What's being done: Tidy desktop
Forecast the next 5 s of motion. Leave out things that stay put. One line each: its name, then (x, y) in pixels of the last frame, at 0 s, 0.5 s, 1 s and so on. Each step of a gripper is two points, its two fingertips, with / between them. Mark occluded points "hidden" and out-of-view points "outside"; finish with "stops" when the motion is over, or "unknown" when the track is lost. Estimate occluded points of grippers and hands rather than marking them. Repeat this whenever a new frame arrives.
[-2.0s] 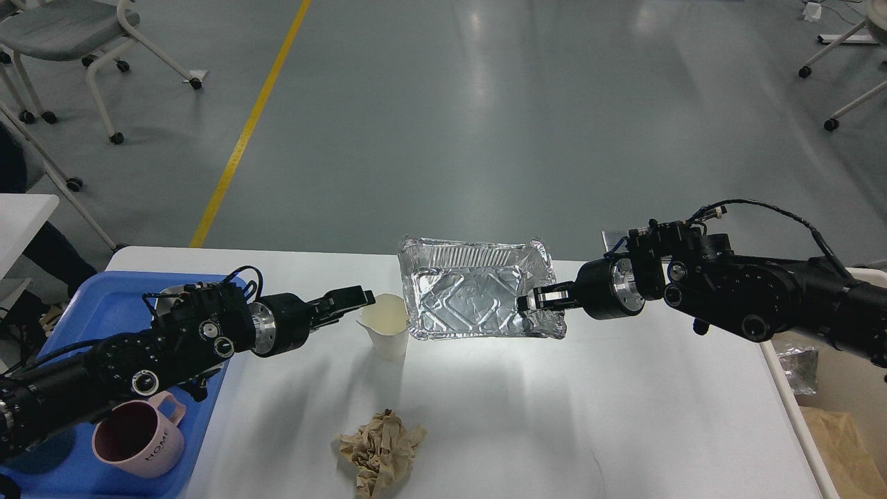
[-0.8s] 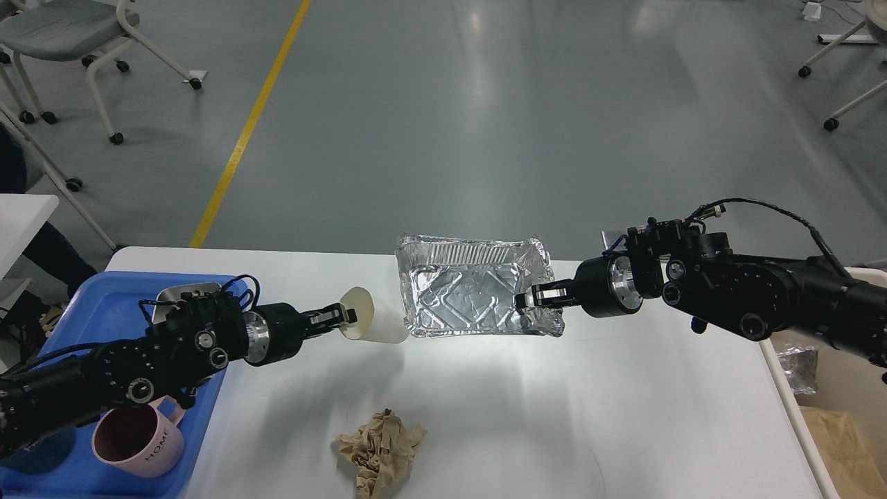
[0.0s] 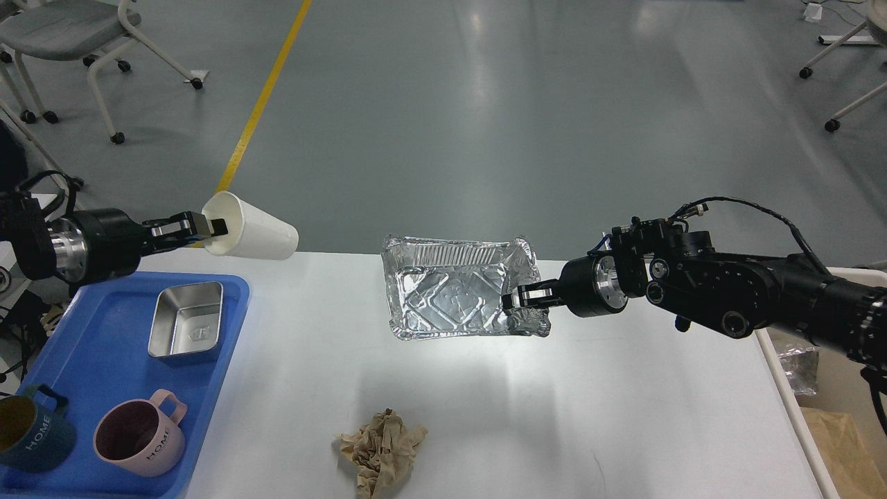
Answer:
white paper cup: (251, 229) (338, 213) (427, 237) (454, 271) (485, 276) (488, 277) (486, 279) (485, 279) stops
robot's left gripper: (224, 220)/(223, 220) (334, 157)/(332, 158) (411, 223)/(408, 223) (428, 230)/(387, 237) (369, 167)/(329, 184) (189, 139)/(150, 165) (76, 186)/(41, 227) (90, 227)/(55, 265) (132, 235)/(99, 271) (299, 270)/(268, 300) (324, 354)/(285, 365)

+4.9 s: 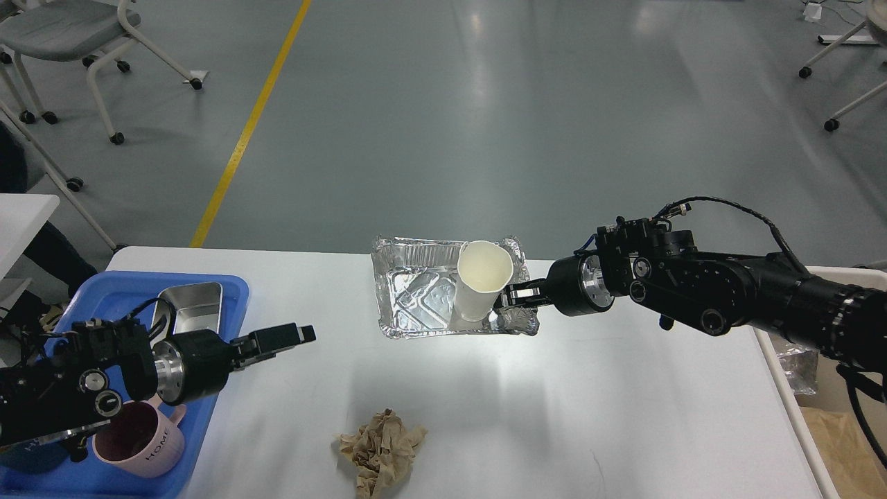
crumpled brown paper: (380, 452) (381, 452) (383, 452) (386, 455) (362, 425) (284, 374) (273, 249) (355, 251) (385, 265) (397, 269) (425, 277)
robot's left gripper: (317, 340)/(278, 354) (381, 415)/(342, 416) (398, 444)/(362, 440) (388, 443)/(388, 443) (373, 420)/(373, 420) (276, 349)/(276, 349) (266, 223)/(266, 223) (366, 219)/(364, 219) (379, 247)/(371, 248) (405, 220)/(371, 226) (396, 178)/(362, 197)

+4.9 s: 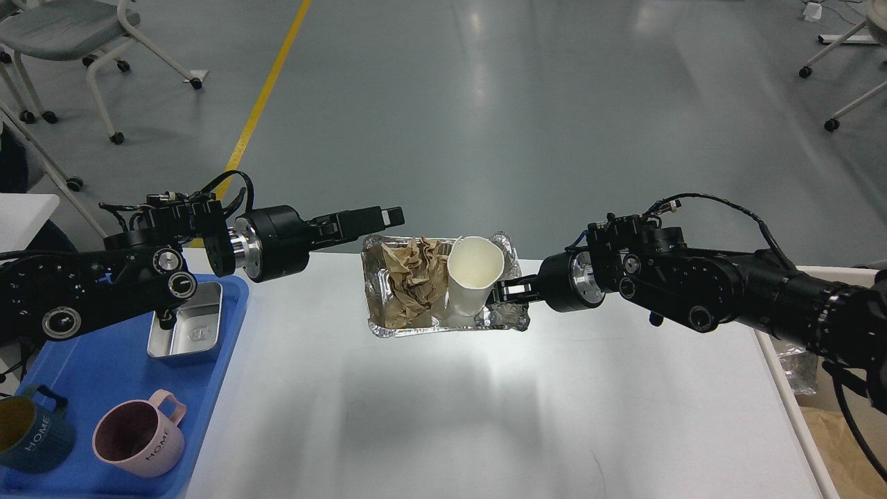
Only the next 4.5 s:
aluminium foil tray: (443, 284) (483, 272) (575, 254) (717, 226) (821, 252) (847, 318) (818, 420) hidden hidden hidden
white paper cup: (473, 276) (511, 266) (604, 253) (746, 234) (843, 268) (876, 337) (811, 395) hidden hidden hidden
crumpled brown paper: (414, 281) (453, 265) (548, 240) (700, 201) (812, 224) (845, 297) (836, 435) hidden hidden hidden
robot's left gripper: (403, 207)/(366, 219) (316, 115)/(307, 160) (194, 111)/(233, 163) (175, 169)/(226, 208) (133, 185)/(193, 216) (126, 200)/(186, 230) (124, 208)/(184, 237) (110, 212)/(169, 243) (89, 224)/(149, 255) (101, 205)/(163, 237)
robot's right gripper: (483, 297)/(483, 297) (499, 293)/(499, 293) (598, 281)/(598, 281) (740, 265)/(740, 265) (835, 304)/(835, 304) outside outside (770, 244)/(776, 290) (767, 163)/(716, 198) (696, 153)/(635, 182)

